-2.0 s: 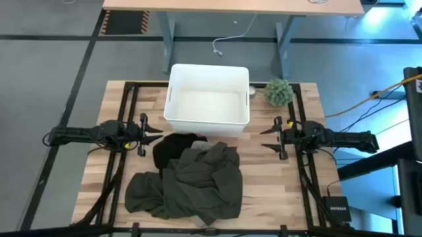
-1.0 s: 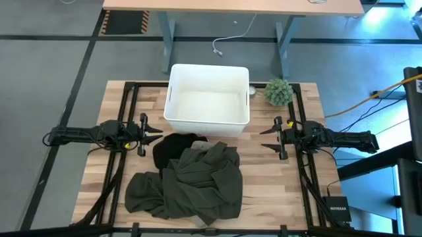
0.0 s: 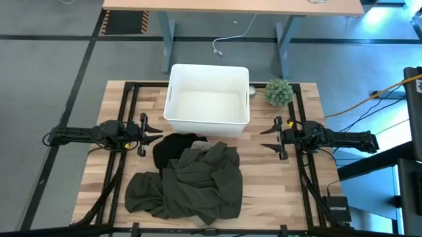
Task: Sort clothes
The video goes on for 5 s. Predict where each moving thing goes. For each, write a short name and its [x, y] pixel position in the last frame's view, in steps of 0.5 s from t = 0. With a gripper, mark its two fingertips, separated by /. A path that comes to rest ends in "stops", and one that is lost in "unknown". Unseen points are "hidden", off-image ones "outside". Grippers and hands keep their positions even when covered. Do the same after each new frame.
left gripper: [164, 131]/[164, 136] [164, 131]/[164, 136] [164, 131]/[164, 136] [163, 127]/[163, 131] [162, 124]/[162, 128] [158, 122]/[158, 127] [158, 123]/[157, 128] [176, 135]/[174, 141] [192, 145]/[190, 152] [199, 157]/[194, 169] [204, 163]/[200, 174]

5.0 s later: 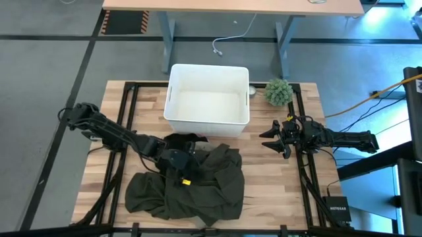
dark olive hoodie: [193, 186] [194, 184] [192, 166] [190, 149] [186, 149] [186, 153] stops
left gripper: [204, 163]/[200, 174] [210, 153]/[210, 156] [200, 100]/[200, 103] [194, 60]/[196, 63] [208, 70]/[210, 73] [191, 88]/[192, 96] [177, 109]/[177, 121] [179, 135]/[176, 147] [180, 144]/[176, 155] [176, 141]/[173, 154] [166, 163]/[158, 174]

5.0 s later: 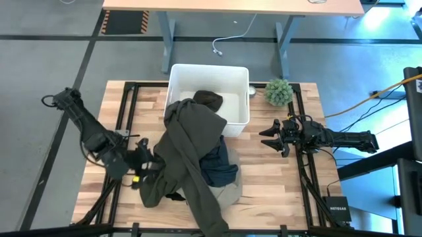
dark olive hoodie: [187, 156] [187, 156] [189, 154] [191, 152] [193, 150] [192, 151] [192, 151] [192, 150] [195, 149] [196, 149] [197, 146]
left gripper: [166, 163]/[158, 174] [178, 172]/[170, 182] [182, 163]/[177, 172] [186, 155]/[182, 164] [189, 146]/[186, 155] [179, 150]/[173, 161] [173, 154]/[166, 166] [182, 148]/[177, 160] [193, 142]/[189, 153] [199, 144]/[198, 150] [198, 135]/[198, 139]

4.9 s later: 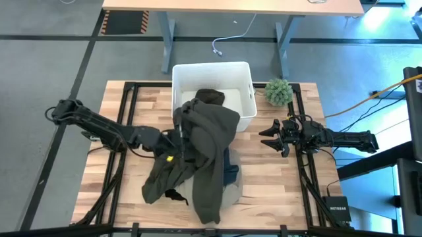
dark olive hoodie: [198, 149] [194, 132] [194, 82] [200, 86] [198, 100] [198, 104] [198, 110] stops
left gripper: [200, 142]/[200, 145] [189, 107]/[190, 111] [185, 46]/[187, 49] [208, 45]/[210, 48] [216, 68]/[218, 70] [213, 70]/[219, 77] [193, 68]/[200, 77] [182, 93]/[184, 104] [183, 125]/[181, 136] [187, 131]/[185, 139] [190, 138]/[189, 142]

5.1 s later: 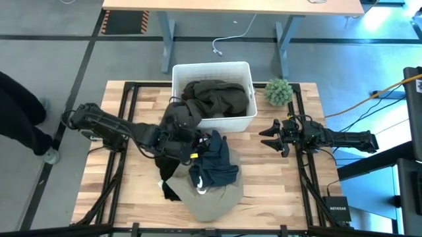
dark olive hoodie: [201, 109] [207, 103] [206, 96] [210, 100] stops
left gripper: [191, 139]/[190, 142] [200, 99]/[200, 103] [198, 76]/[199, 80] [193, 86]/[195, 95] [187, 101]/[187, 112] [184, 135]/[180, 146] [185, 150]/[179, 161] [186, 152]/[181, 161] [188, 152]/[183, 160] [189, 153]/[187, 158] [195, 149]/[194, 153]

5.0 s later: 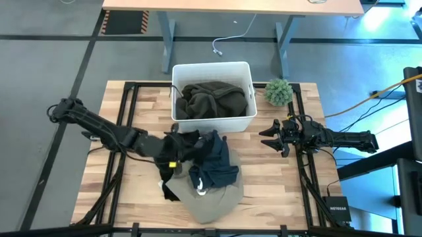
black underwear with lettered waistband: [194, 145] [191, 100] [191, 76] [193, 91] [193, 94] stops
left gripper: [196, 149]/[194, 152] [190, 98]/[190, 101] [192, 68]/[193, 71] [195, 80]/[198, 88] [179, 101]/[179, 114] [182, 151]/[177, 163] [189, 166]/[182, 177] [195, 172]/[187, 184] [198, 169]/[191, 182] [202, 164]/[197, 174] [203, 163]/[200, 170]

